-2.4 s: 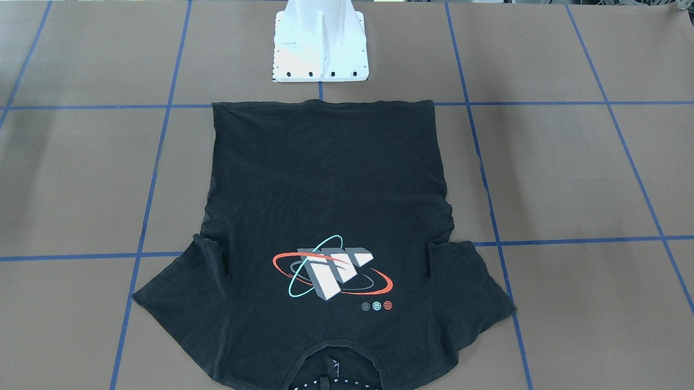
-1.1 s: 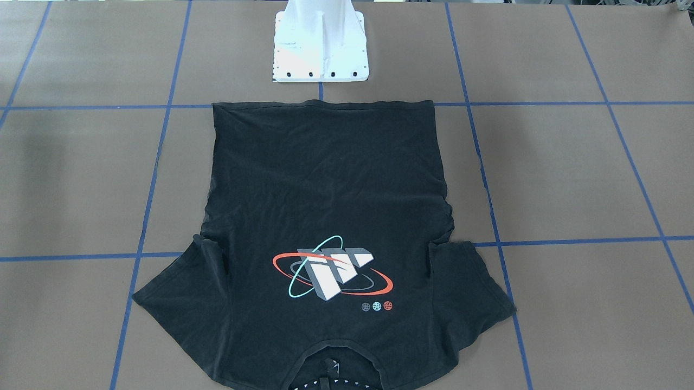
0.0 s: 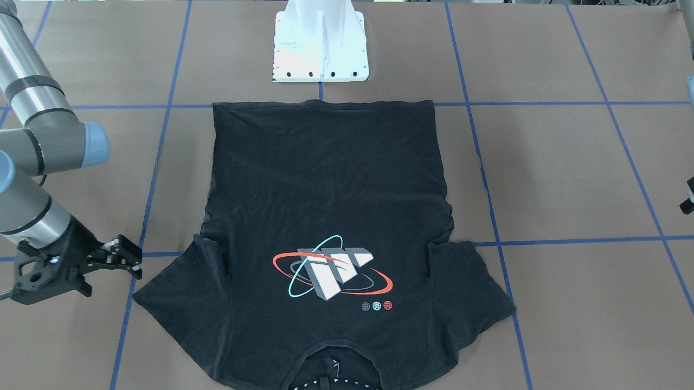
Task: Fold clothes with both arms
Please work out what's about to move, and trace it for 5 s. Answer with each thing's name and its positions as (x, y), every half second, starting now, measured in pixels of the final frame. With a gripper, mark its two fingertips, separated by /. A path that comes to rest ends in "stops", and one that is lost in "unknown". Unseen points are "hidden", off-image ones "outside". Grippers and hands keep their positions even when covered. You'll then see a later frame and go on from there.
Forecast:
robot's right gripper: (138, 275)/(91, 291) (165, 288)/(122, 306) (163, 291)/(124, 308) (162, 294)/(133, 306) (157, 296)/(136, 304) (156, 295)/(134, 304) (156, 293)/(133, 302) (156, 293)/(135, 301) (148, 297)/(147, 298) (160, 291)/(158, 292) (218, 281)/(216, 281)

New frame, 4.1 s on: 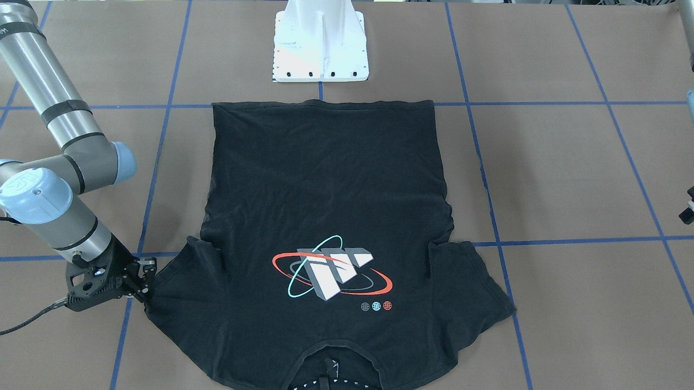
robot's left gripper: outside/(685, 221) outside/(685, 221) outside/(686, 222) outside/(686, 222) outside/(686, 222) outside/(678, 230) (643, 255)/(607, 245) (587, 297)/(552, 292) (541, 317)/(506, 315) (520, 314)/(488, 312) (524, 315)/(494, 313)
robot's right gripper: (149, 297)/(147, 298) (164, 290)/(162, 291) (227, 279)/(225, 280) (277, 292)/(275, 293) (284, 298)/(278, 300) (304, 282)/(267, 294) (295, 239)/(249, 252) (277, 200)/(231, 210) (274, 195)/(229, 204) stops

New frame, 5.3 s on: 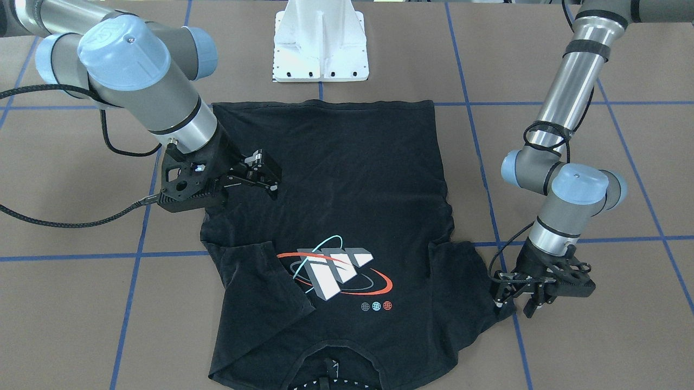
robot's left gripper: (526, 315)/(497, 314) (521, 317)/(499, 315) (510, 317)/(508, 317) (507, 317)/(506, 317) (494, 312)/(493, 312) (436, 308)/(435, 308) (375, 309)/(375, 310) (377, 310)/(374, 311) (416, 268)/(384, 270) (456, 208)/(424, 205) (472, 174)/(442, 167)
robot's right gripper: (275, 196)/(229, 205) (274, 197)/(228, 206) (272, 198)/(227, 206) (271, 199)/(225, 207) (271, 199)/(225, 207) (266, 201)/(221, 208) (262, 200)/(216, 208) (259, 202)/(213, 209) (255, 194)/(210, 202) (239, 163)/(198, 171) (223, 137)/(190, 144)

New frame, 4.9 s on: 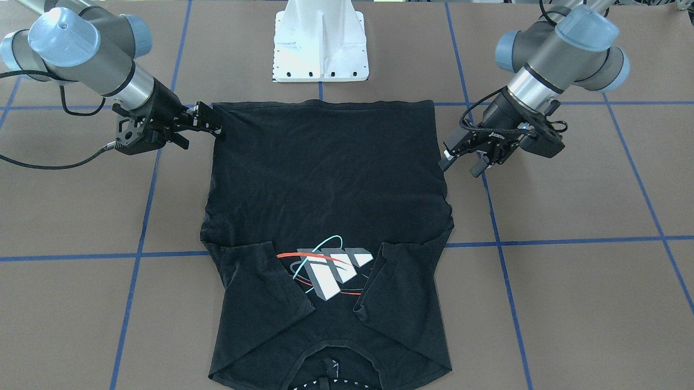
robot's left gripper: (471, 177)/(441, 171) (472, 169)/(442, 161) (471, 164)/(441, 155) (471, 164)/(441, 155) (472, 164)/(442, 155) (471, 164)/(441, 155) (473, 137)/(446, 129) (452, 111)/(429, 106) (438, 108)/(417, 105) stops
robot's right gripper: (226, 142)/(191, 150) (223, 117)/(192, 124) (235, 106)/(205, 113) (236, 104)/(207, 110) (232, 105)/(215, 109) (227, 102)/(226, 102) (232, 95)/(231, 96) (238, 90)/(237, 90) stops

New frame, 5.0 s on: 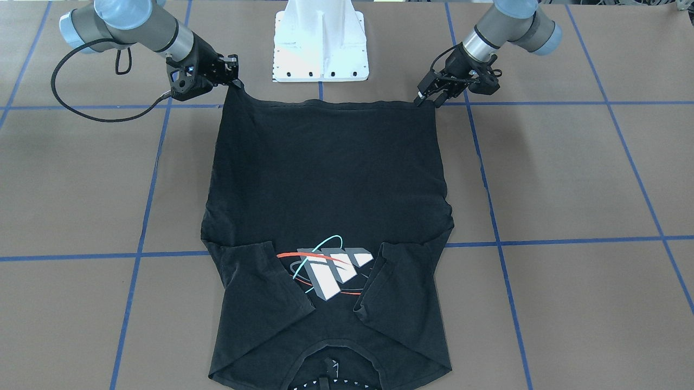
black printed t-shirt: (329, 246) (329, 246) (329, 246) (319, 220) (310, 194) (311, 183) (312, 172) (314, 193) (316, 217) (315, 224) (314, 228)
robot's left gripper: (436, 107)/(415, 105) (425, 108)/(418, 107) (422, 106)/(421, 106) (422, 89)/(421, 89) (406, 51)/(406, 50) (406, 29)/(406, 28) (409, 48)/(409, 48) (412, 77)/(411, 76) (419, 129)/(419, 129) (441, 179)/(440, 179) (443, 209)/(442, 209)
robot's right gripper: (239, 87)/(238, 87) (238, 87)/(237, 87) (236, 88)/(235, 88) (212, 72)/(212, 73) (192, 50)/(192, 50) (193, 37)/(192, 37) (202, 56)/(202, 57) (203, 94)/(203, 95) (206, 151)/(206, 151) (195, 209)/(194, 209) (183, 246)/(182, 246)

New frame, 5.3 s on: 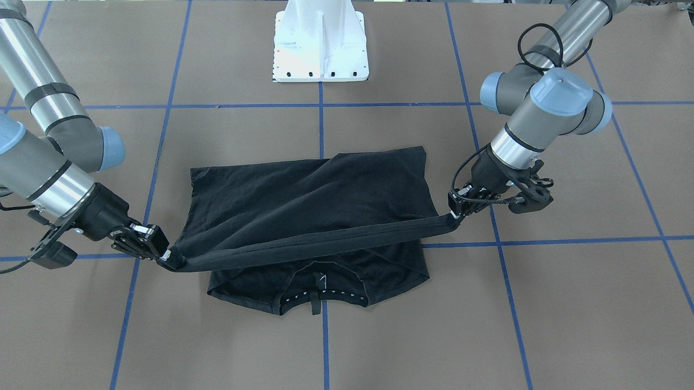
robot's left gripper: (450, 223)/(449, 223) (458, 233)/(457, 233) (448, 235)/(447, 235) (451, 239)/(449, 240) (483, 243)/(459, 249) (485, 223)/(455, 230) (483, 217)/(452, 223) stops
robot's right gripper: (180, 263)/(179, 263) (171, 278)/(170, 278) (185, 280)/(184, 280) (192, 281)/(189, 281) (199, 263)/(179, 262) (195, 203)/(173, 202) (212, 176)/(189, 175) (208, 176)/(185, 174) (207, 176)/(188, 175) (209, 176)/(190, 174) (204, 175)/(200, 174)

